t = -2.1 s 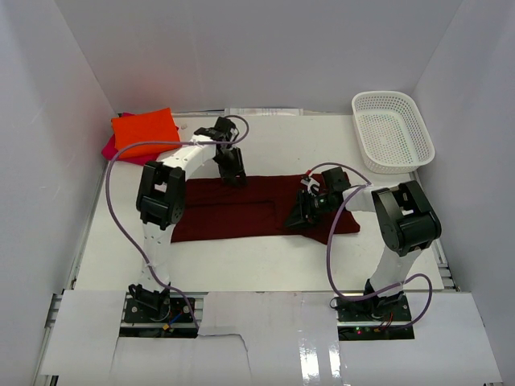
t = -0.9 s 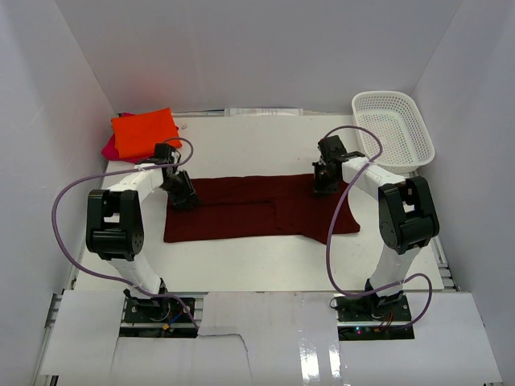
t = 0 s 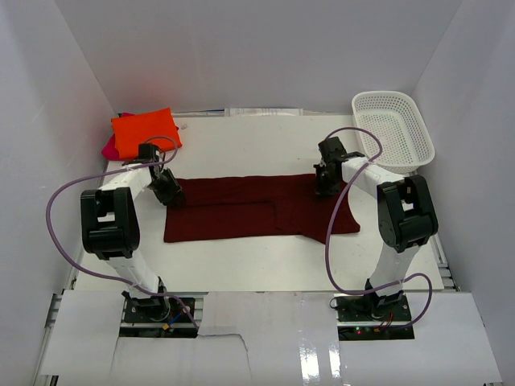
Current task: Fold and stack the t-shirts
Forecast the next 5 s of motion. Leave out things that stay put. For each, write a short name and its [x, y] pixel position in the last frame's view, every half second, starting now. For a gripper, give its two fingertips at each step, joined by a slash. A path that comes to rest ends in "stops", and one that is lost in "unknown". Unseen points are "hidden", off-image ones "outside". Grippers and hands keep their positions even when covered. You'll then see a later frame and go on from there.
dark red t-shirt: [264, 207] [264, 207] [262, 195] [268, 188] [278, 204] [274, 213] [274, 214] [274, 214] [274, 214] [272, 213] [271, 211]
robot's left gripper: [179, 204]/[186, 199] [181, 208]/[187, 204] [184, 213]/[191, 208] [218, 229]/[228, 226] [246, 276]/[257, 275] [261, 295]/[273, 295] [270, 282]/[285, 283] [242, 177]/[256, 173] [267, 167]/[277, 165] [271, 177]/[280, 176] [266, 174]/[275, 172]
robot's right gripper: [319, 196]/[320, 196] [320, 198]/[321, 198] [315, 173]/[316, 173] [310, 151]/[311, 151] [298, 147]/[299, 148] [281, 149]/[282, 149] [281, 136]/[283, 137] [310, 111]/[314, 111] [316, 162]/[319, 163] [310, 176]/[313, 176] [307, 179]/[308, 179]

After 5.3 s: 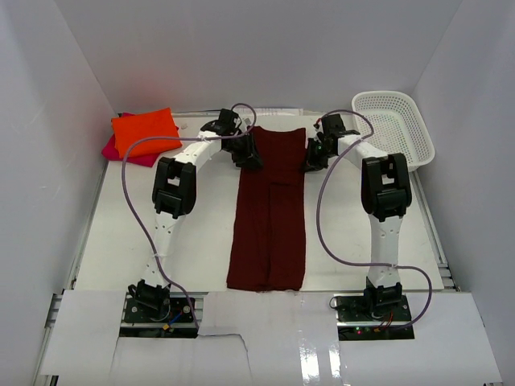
dark red t-shirt: [270, 210] [267, 201] [266, 198] stops
robot's left gripper: [254, 168]/[262, 164] [248, 158]/[257, 154] [241, 136]/[255, 131] [208, 155]/[225, 149] [207, 249]/[224, 239] [218, 270]/[233, 259] [223, 264]/[236, 254] [225, 264]/[237, 255] [225, 269]/[233, 263] [231, 268]/[231, 268] [231, 265]/[231, 265]
robot's right gripper: [302, 170]/[303, 170] [294, 158]/[296, 158] [289, 150]/[294, 151] [295, 186]/[303, 187] [302, 251]/[314, 252] [297, 267]/[307, 270] [300, 267]/[302, 268] [300, 266]/[300, 266] [300, 266]/[300, 266] [300, 266]/[300, 266] [297, 259]/[297, 259]

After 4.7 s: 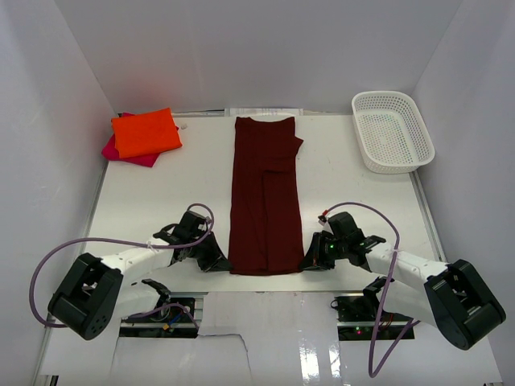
dark red t-shirt: [266, 198] [266, 195] [266, 187] [264, 177] [263, 169] [263, 166] stops
robot's left gripper: [231, 268]/[231, 268] [233, 258]/[233, 258] [236, 238]/[236, 238] [236, 200]/[236, 200] [233, 175]/[233, 175] [236, 170]/[236, 170] [237, 160]/[237, 160] [229, 169]/[243, 159] [219, 166]/[235, 156] [214, 214]/[230, 204] [221, 204]/[235, 194]
robot's right gripper: [300, 266]/[300, 266] [295, 254]/[295, 254] [294, 241]/[295, 241] [290, 214]/[291, 214] [288, 182]/[289, 182] [289, 175]/[289, 175] [287, 163]/[288, 163] [285, 162]/[293, 164] [292, 166]/[301, 168] [292, 207]/[300, 210] [290, 205]/[293, 206]

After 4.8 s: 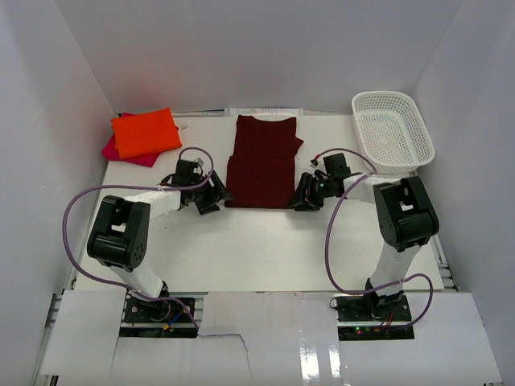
dark red t-shirt: [262, 163] [262, 163] [262, 163] [262, 164] [264, 171] [268, 199] [269, 201] [270, 200] [270, 189] [269, 180] [270, 169]
robot's left gripper: [219, 208]/[234, 198] [222, 203]/[236, 193] [224, 204]/[236, 195] [232, 204]/[232, 204] [235, 211]/[235, 211] [239, 245]/[239, 245] [236, 248]/[236, 248] [240, 233]/[240, 233] [234, 209]/[234, 209] [240, 180]/[240, 180] [242, 158]/[242, 158]
robot's right gripper: [288, 205]/[296, 208] [291, 206]/[292, 206] [291, 205]/[292, 205] [292, 205]/[292, 205] [294, 209]/[295, 209] [304, 244]/[304, 244] [306, 249]/[307, 249] [303, 235]/[303, 235] [299, 216]/[300, 216] [296, 191]/[296, 191] [296, 169]/[296, 169]

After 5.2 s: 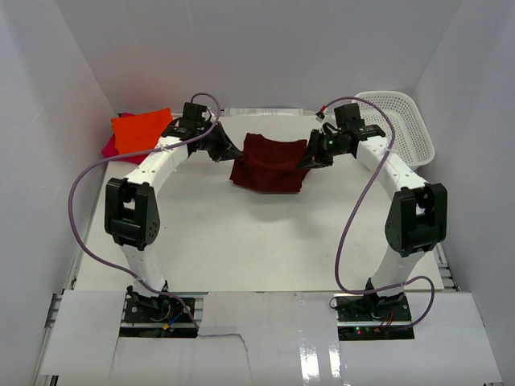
dark red t-shirt: [271, 165] [272, 174] [273, 199] [274, 203] [273, 190] [277, 181] [281, 171] [283, 163] [286, 161] stops
robot's left gripper: [242, 155]/[242, 155] [235, 192]/[236, 192] [232, 242]/[232, 242] [238, 232]/[238, 232] [240, 181]/[240, 181] [248, 155]/[248, 155] [254, 145]/[254, 145] [258, 133]/[260, 131] [262, 131]/[267, 125] [259, 134]/[270, 123] [260, 129]/[270, 121]
robot's right gripper: [297, 166]/[298, 166] [301, 205]/[302, 205] [309, 243]/[309, 243] [310, 233]/[310, 233] [306, 198]/[306, 198] [310, 168]/[311, 168] [314, 154]/[315, 155] [317, 148]/[318, 148] [319, 144]/[320, 145] [322, 146]/[329, 151] [316, 142]/[323, 146]

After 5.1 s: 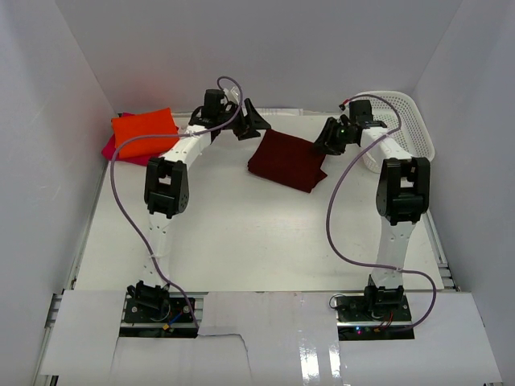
dark red t-shirt: [287, 161] [286, 164] [283, 177] [275, 229] [278, 235] stops
robot's left gripper: [261, 134]/[272, 126] [273, 159]/[279, 153] [263, 182]/[268, 178] [244, 237]/[251, 235] [243, 238]/[249, 235] [261, 220]/[266, 219] [259, 228]/[264, 227] [263, 236]/[268, 235] [263, 256]/[267, 255] [267, 258]/[269, 257] [266, 238]/[269, 238]
robot's right gripper: [313, 147]/[320, 151] [311, 162]/[313, 163] [303, 177]/[304, 178] [301, 230]/[303, 230] [303, 231]/[306, 231] [281, 211]/[282, 212] [251, 206]/[252, 206] [253, 219]/[253, 220] [253, 219]/[254, 220] [254, 218]/[255, 219] [261, 197]/[262, 196]

